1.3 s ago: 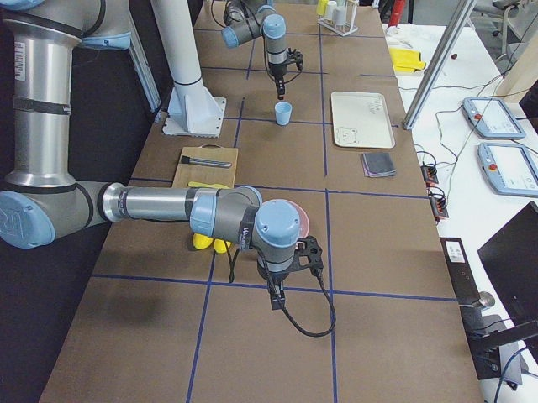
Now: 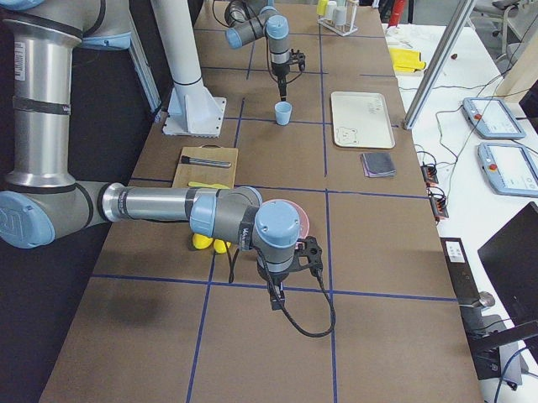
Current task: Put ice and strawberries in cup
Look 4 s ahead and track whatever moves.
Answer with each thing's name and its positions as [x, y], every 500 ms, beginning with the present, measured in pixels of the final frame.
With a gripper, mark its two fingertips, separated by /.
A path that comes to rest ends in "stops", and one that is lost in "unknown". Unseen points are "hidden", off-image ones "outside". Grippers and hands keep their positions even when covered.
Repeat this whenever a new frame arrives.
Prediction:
robot's left gripper: [283, 88]/[284, 101] [293, 62]/[289, 72] [306, 28]/[299, 37] [306, 5]/[299, 12] outside/[296, 0] outside stops

